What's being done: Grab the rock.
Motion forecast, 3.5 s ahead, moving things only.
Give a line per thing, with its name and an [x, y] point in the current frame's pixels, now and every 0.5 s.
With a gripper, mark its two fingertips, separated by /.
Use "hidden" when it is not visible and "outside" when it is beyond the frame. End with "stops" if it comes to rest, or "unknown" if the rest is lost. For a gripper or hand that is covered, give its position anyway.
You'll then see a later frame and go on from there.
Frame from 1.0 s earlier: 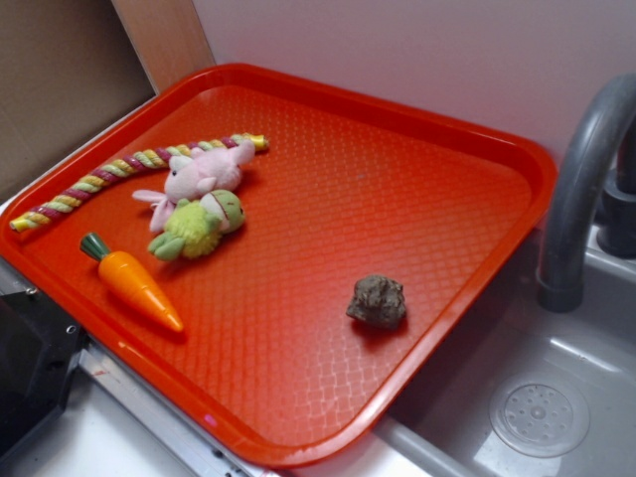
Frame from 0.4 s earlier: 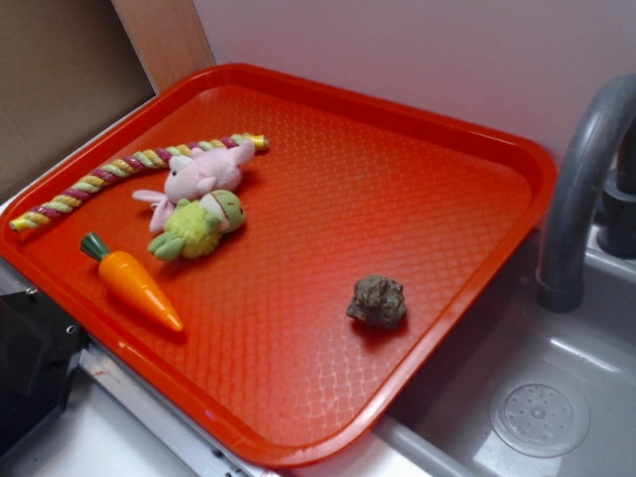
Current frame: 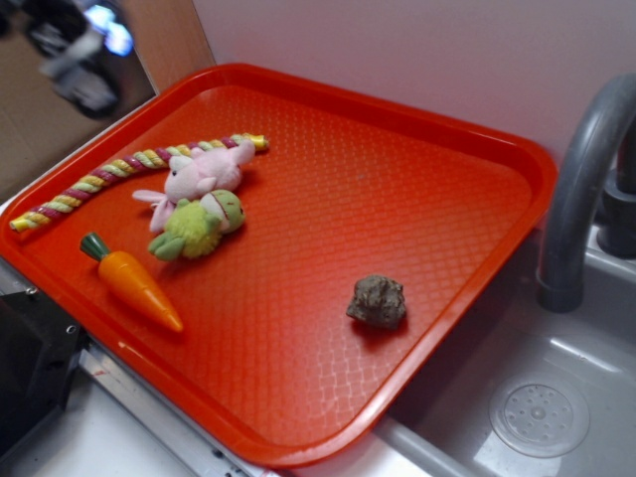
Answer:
brown rock: [378, 302] [378, 302] [380, 301] [388, 297] [367, 264] [285, 205] [164, 87] [202, 212]
robot's right gripper: [160, 63]/[152, 109] [331, 198]/[285, 260] [389, 274]/[317, 324] [430, 292]/[363, 339] [431, 319]/[374, 359] [336, 235]/[303, 279] [177, 58]/[183, 99] [94, 28]/[125, 53]

